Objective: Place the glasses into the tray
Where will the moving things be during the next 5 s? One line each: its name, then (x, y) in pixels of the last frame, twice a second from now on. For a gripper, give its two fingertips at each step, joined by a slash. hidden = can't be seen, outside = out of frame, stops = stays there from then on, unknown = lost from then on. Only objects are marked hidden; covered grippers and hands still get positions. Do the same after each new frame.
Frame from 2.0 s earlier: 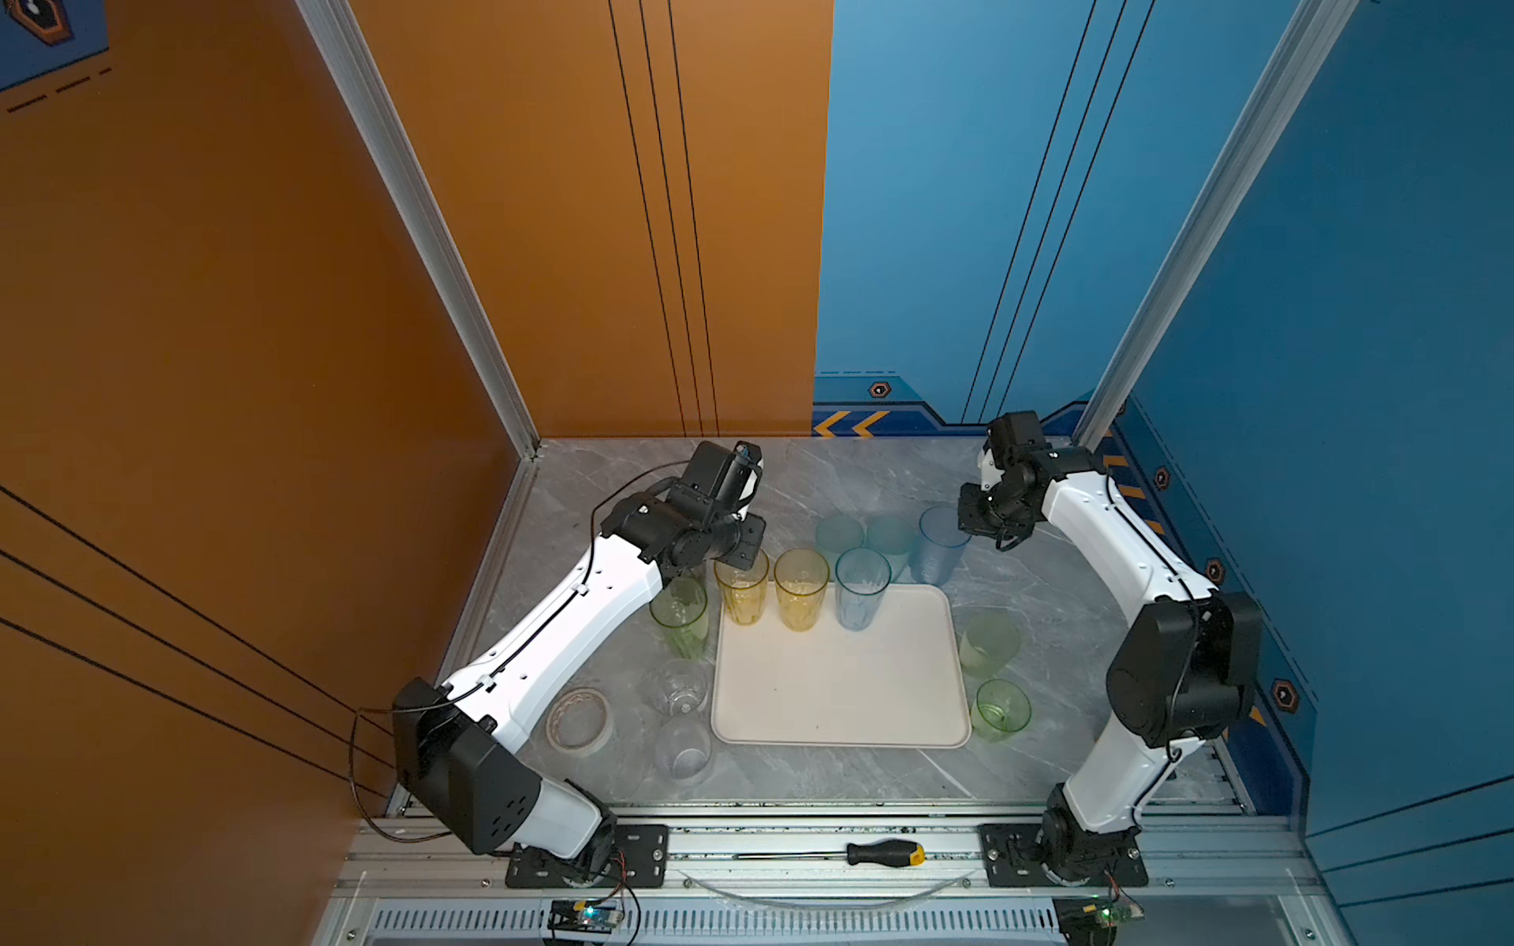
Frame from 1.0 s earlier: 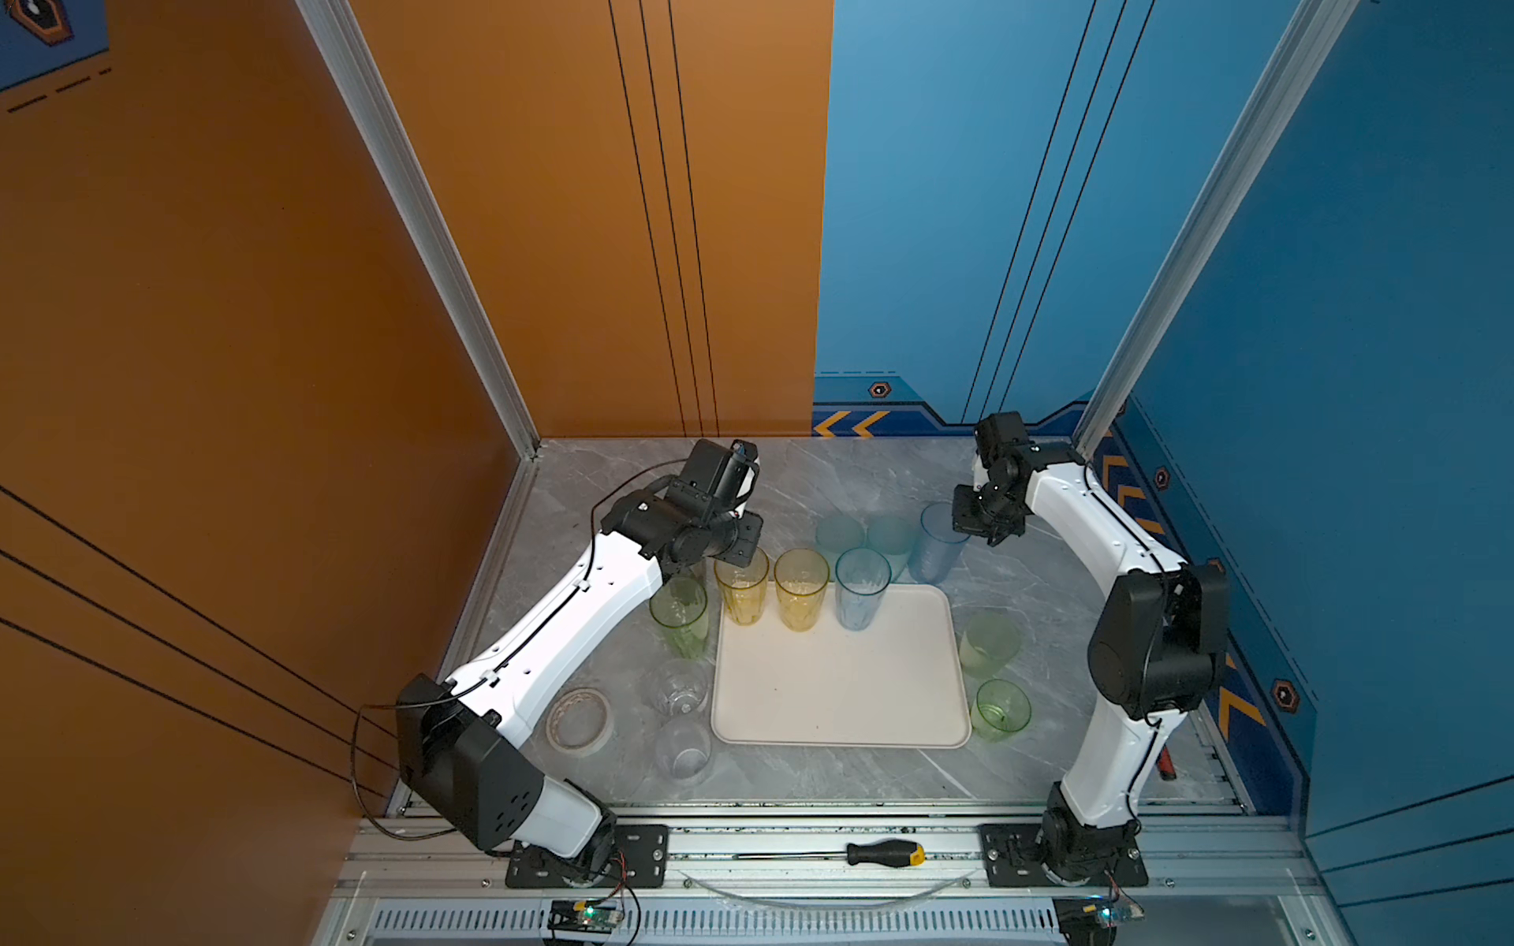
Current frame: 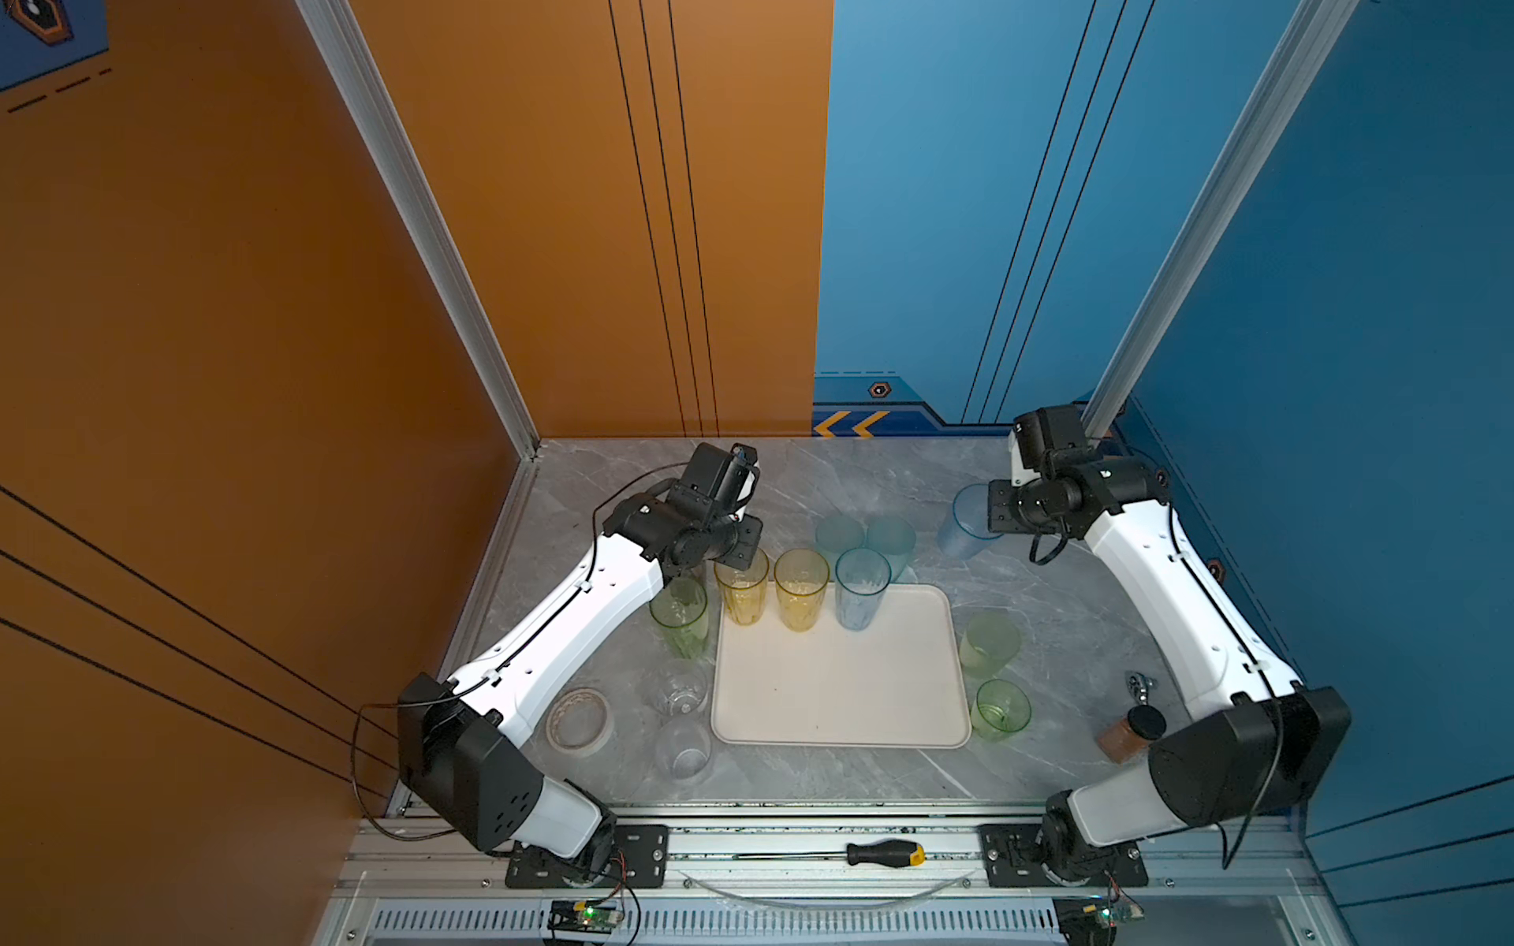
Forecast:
blue glass: (968, 520) (949, 594) (934, 596) stops
robot's left gripper: (736, 532)/(742, 534) (736, 532)/(742, 533) (737, 531)/(743, 533) (736, 531)/(743, 534) (735, 531)/(741, 533) (735, 531)/(741, 533) (735, 531)/(741, 533) (765, 501)/(773, 504) (807, 526)/(813, 528) (817, 525)/(826, 528) (817, 525)/(826, 528)
robot's right gripper: (1008, 512)/(1009, 512) (985, 578)/(987, 577) (966, 581)/(968, 580) (956, 577)/(957, 577) (955, 577)/(956, 577) (949, 577)/(958, 576) (945, 574)/(964, 573) (972, 533)/(997, 535) stops

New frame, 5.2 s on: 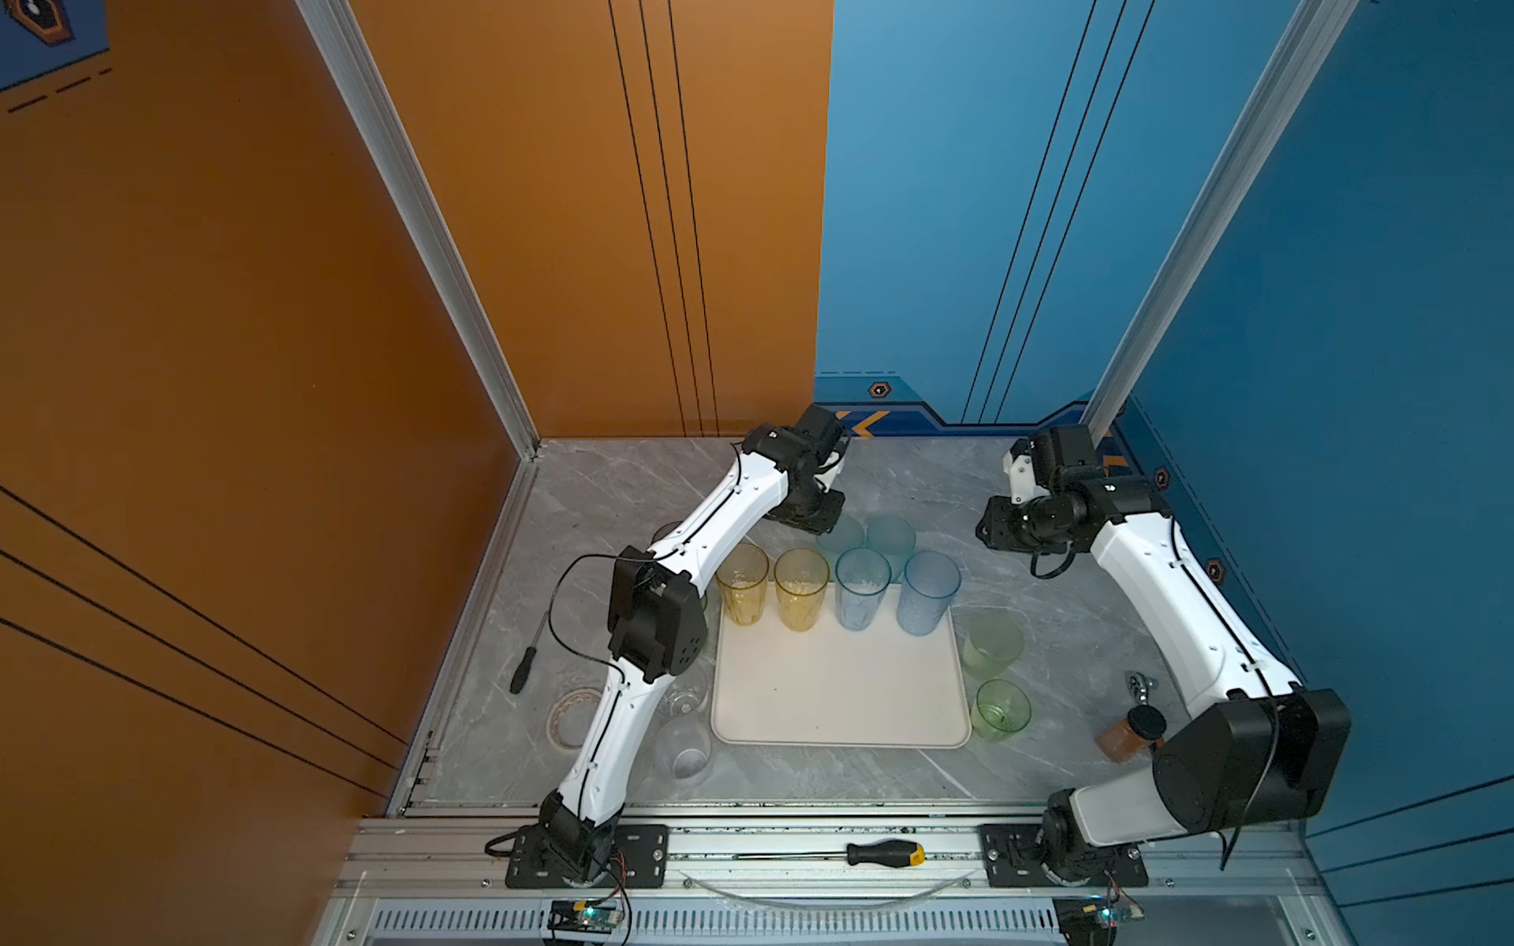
teal glass: (837, 544) (837, 544) (837, 544) (837, 544) (832, 541) (822, 519) (825, 527) (836, 563) (847, 598) (873, 625) (908, 647)
robot's left gripper: (816, 526)/(825, 529) (815, 524)/(824, 527) (815, 531)/(823, 533) (819, 530)/(821, 531) (816, 529)/(817, 530) (804, 505)/(805, 505) (783, 463)/(784, 463) (759, 480)/(761, 481) (793, 543)/(795, 544) (868, 614)/(868, 615) (909, 624)/(909, 625)

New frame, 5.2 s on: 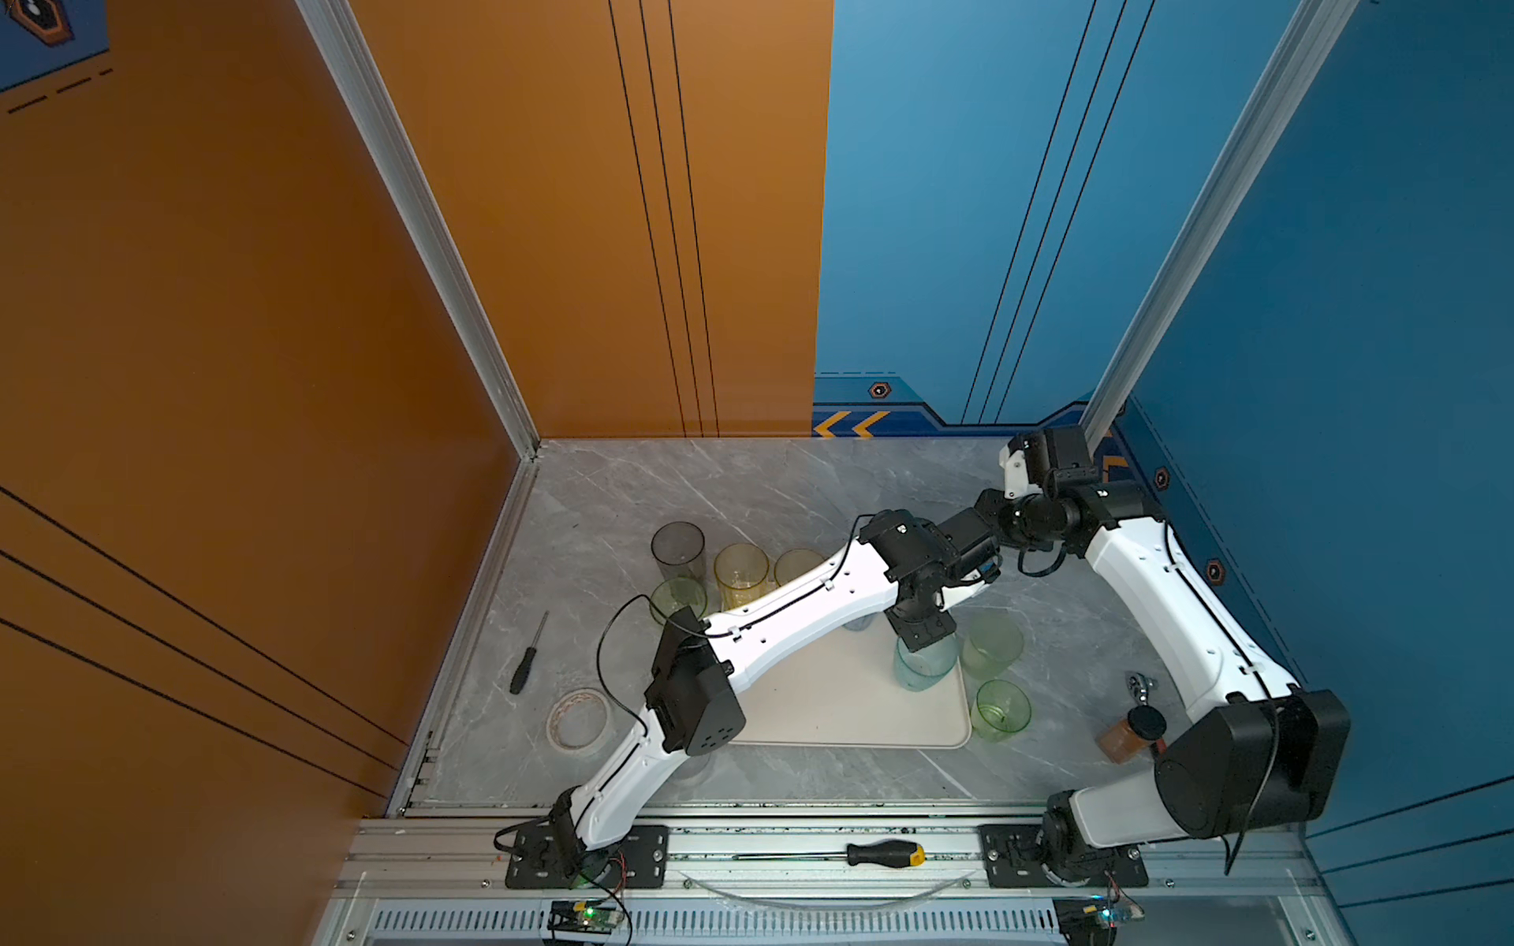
robot's left gripper: (915, 626)/(916, 627) (921, 622)/(922, 623) (926, 619)/(927, 620) (925, 617)/(926, 618) (928, 615)/(931, 619) (926, 616)/(931, 622) (921, 618)/(928, 629) (920, 608)/(928, 618) (919, 569)/(928, 579) (825, 503)/(837, 510) (645, 464)/(667, 465)
robot's right gripper: (968, 522)/(991, 527) (973, 522)/(995, 528) (973, 521)/(995, 527) (975, 521)/(997, 527) (972, 522)/(994, 528) (972, 522)/(993, 528) (971, 522)/(993, 529) (970, 522)/(992, 529) (969, 522)/(991, 529) (966, 510)/(987, 516) (939, 494)/(961, 499)

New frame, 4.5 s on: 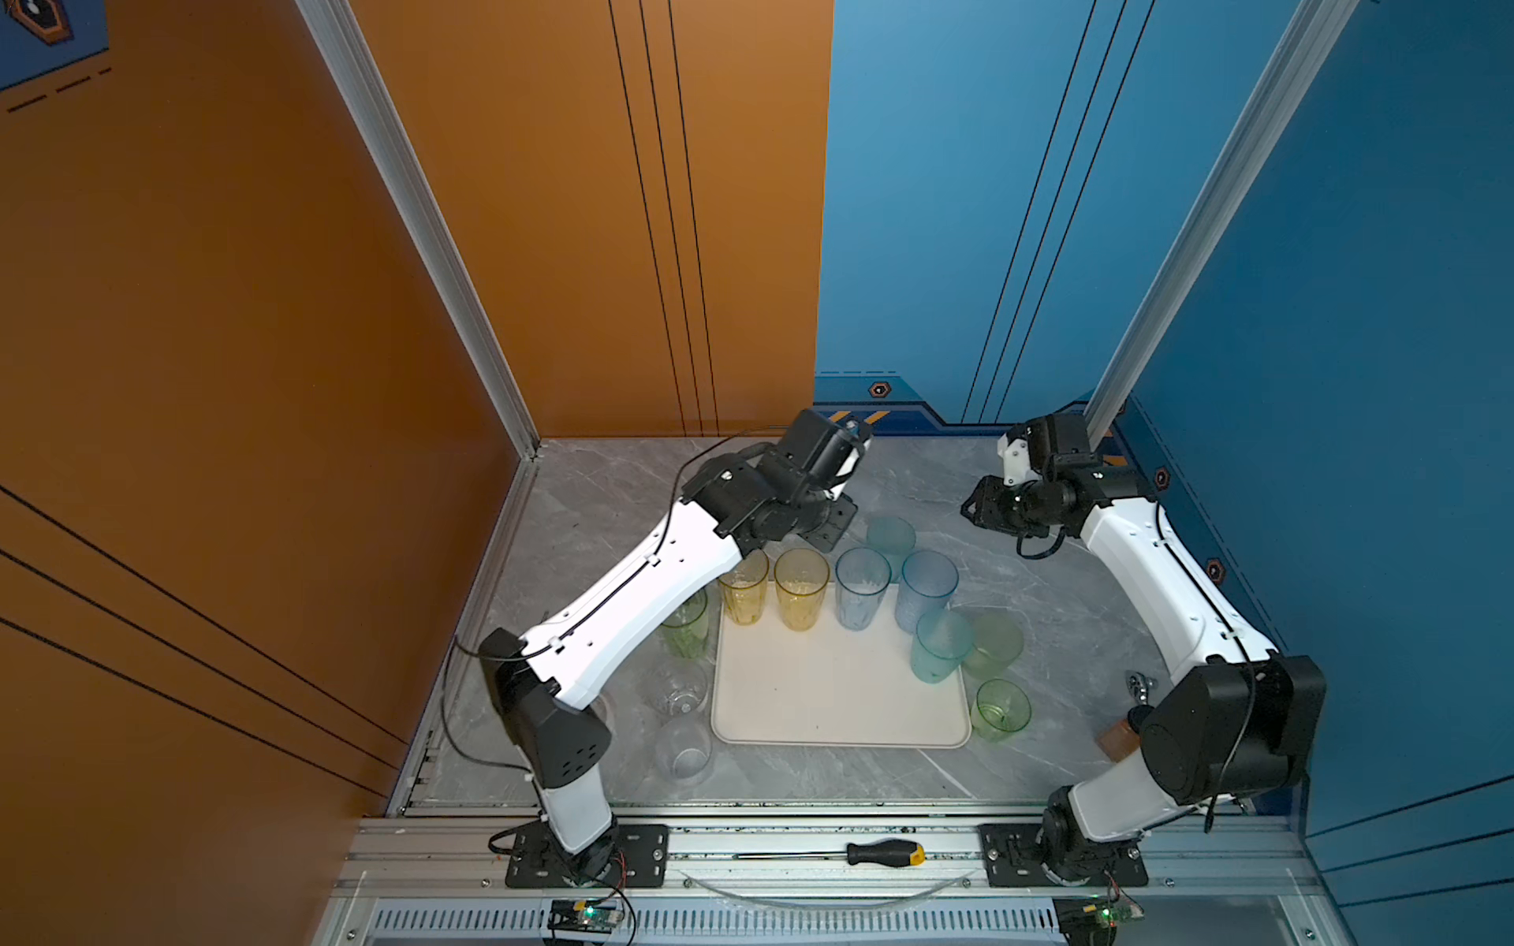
teal glass: (889, 546) (889, 546) (889, 546) (889, 546) (889, 546) (889, 546) (888, 541) (885, 507) (896, 495) (884, 629) (872, 660)
robot's left gripper: (826, 503)/(837, 510) (645, 464)/(667, 465) (614, 472)/(635, 471) (640, 486)/(658, 485) (643, 486)/(661, 485) (644, 486)/(662, 486) (645, 486)/(663, 485) (650, 495)/(667, 495) (662, 500)/(679, 500) stops
robot's right gripper: (966, 510)/(987, 516) (939, 494)/(961, 499) (927, 495)/(945, 498) (911, 510)/(926, 511) (907, 520)/(921, 521) (908, 529)/(920, 529) (908, 536)/(910, 536) (909, 516)/(910, 516) (931, 463)/(932, 463) (902, 624)/(903, 623) (891, 644)/(892, 644)

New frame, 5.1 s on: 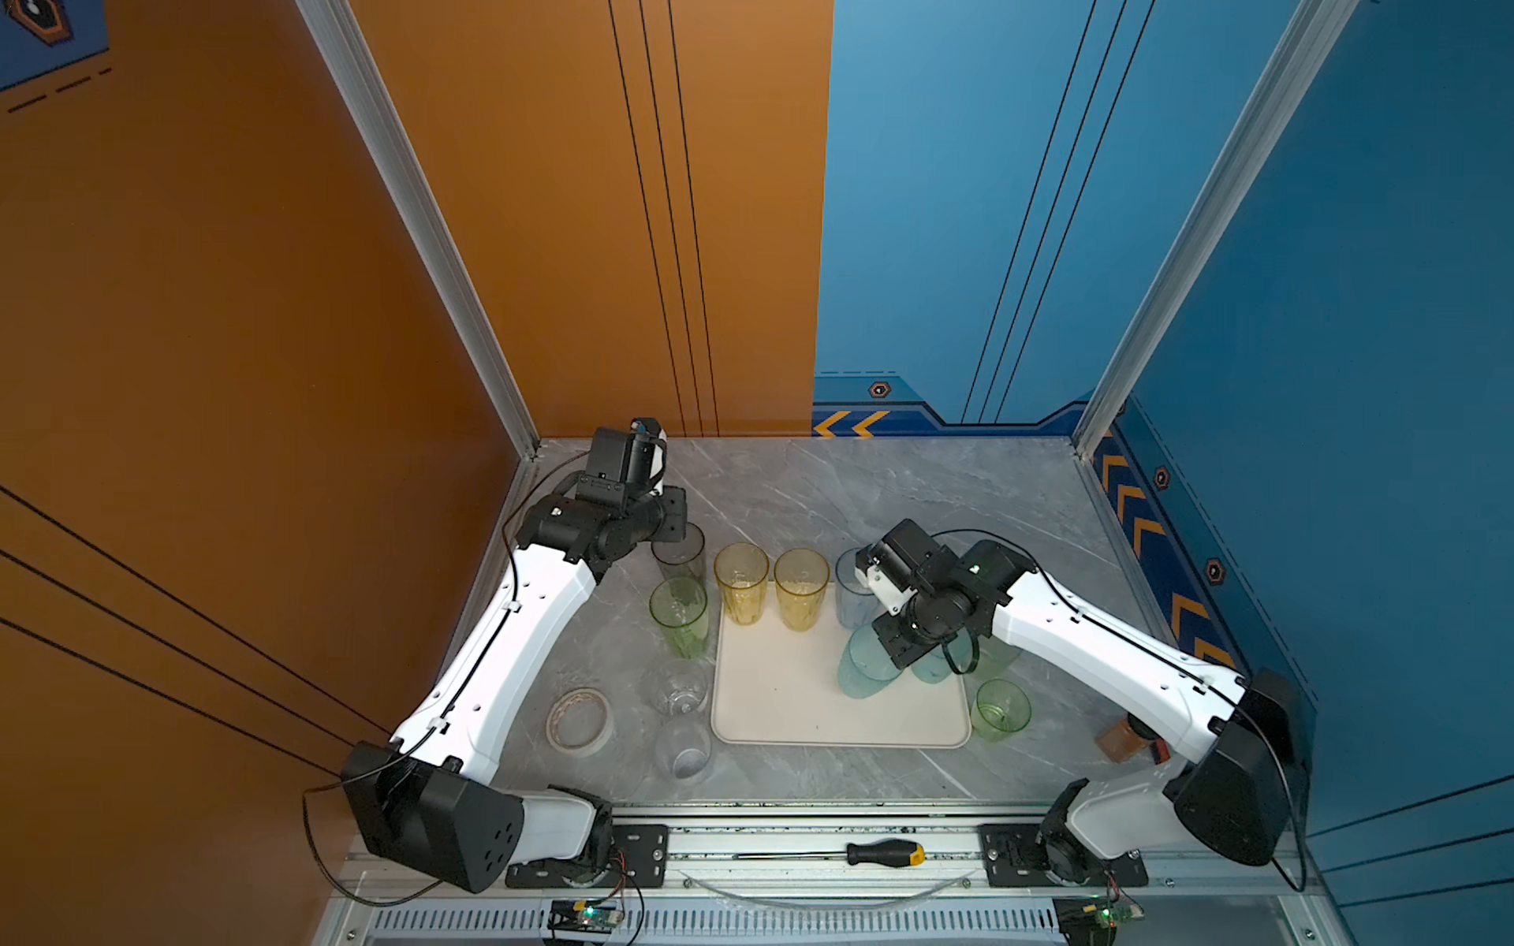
robot's left gripper: (662, 507)/(679, 508) (661, 510)/(679, 511) (661, 511)/(678, 511) (661, 512)/(679, 512) (661, 512)/(679, 512) (659, 513)/(677, 514) (646, 522)/(661, 522) (633, 536)/(649, 536) (622, 562)/(637, 560) (630, 552)/(644, 550) (637, 548)/(650, 546)
robot's right gripper: (893, 642)/(894, 642) (898, 638)/(899, 637) (902, 628)/(903, 627) (897, 626)/(902, 623) (896, 626)/(903, 622) (898, 618)/(907, 613) (910, 588)/(925, 582) (918, 522)/(938, 520) (892, 498)/(910, 497) stops

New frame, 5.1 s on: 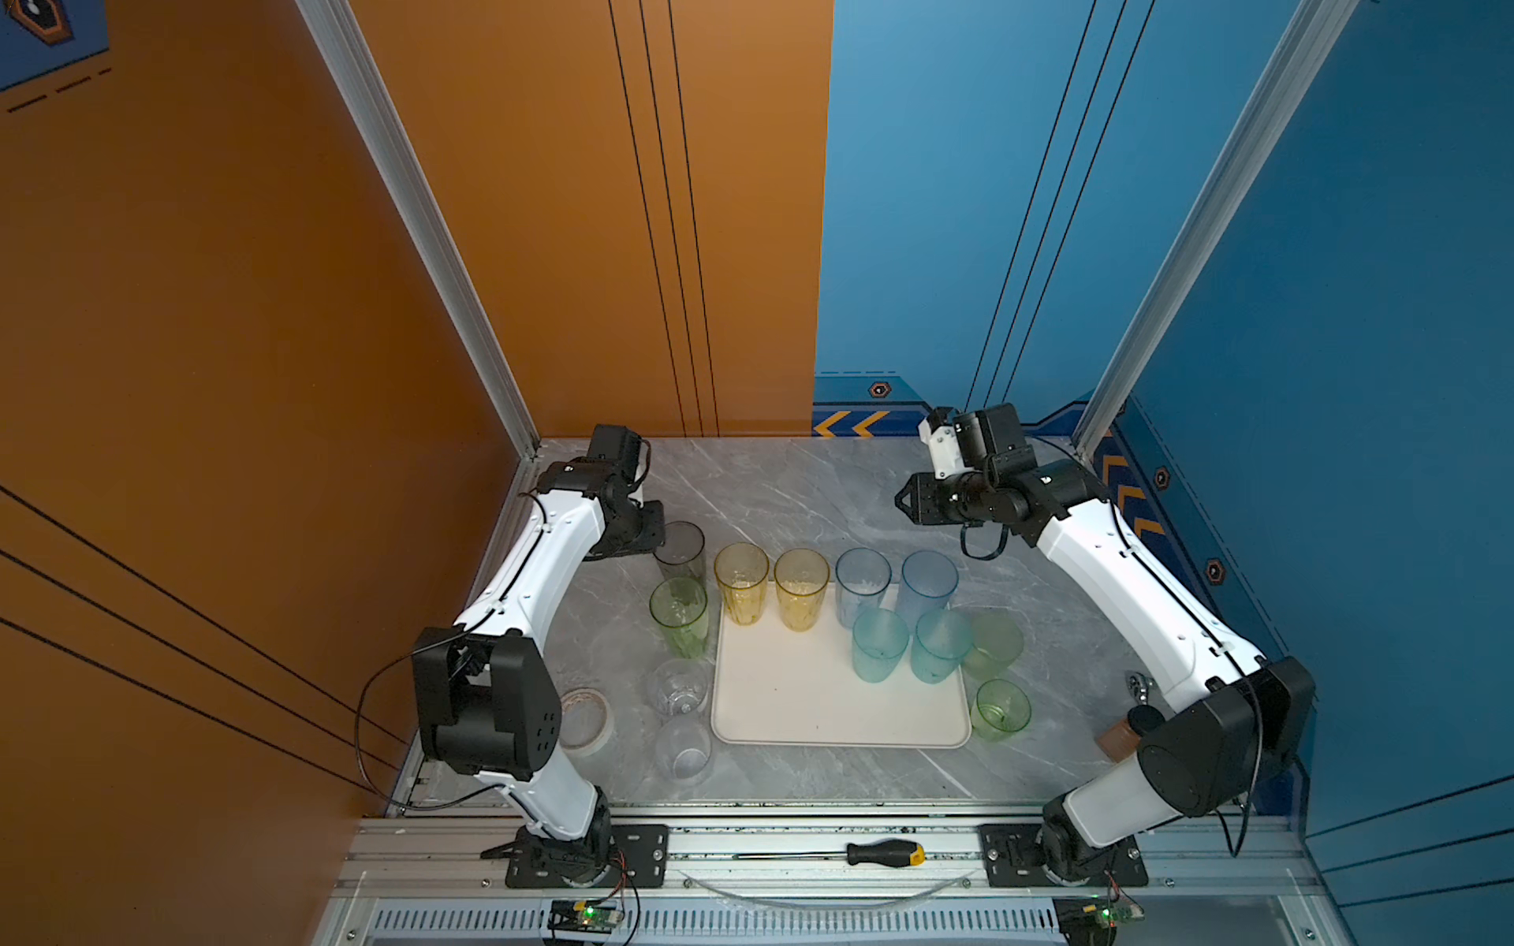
smoky grey glass: (679, 558) (679, 558) (679, 558) (679, 556) (656, 522) (662, 491) (733, 555) (800, 628) (816, 636) stops
robot's left gripper: (639, 545)/(653, 543) (647, 541)/(659, 540) (656, 544)/(665, 543) (659, 546)/(661, 546) (635, 524)/(637, 524) (606, 469)/(608, 469) (721, 537)/(723, 538) (776, 613)/(778, 615) (798, 612)/(800, 613) stops

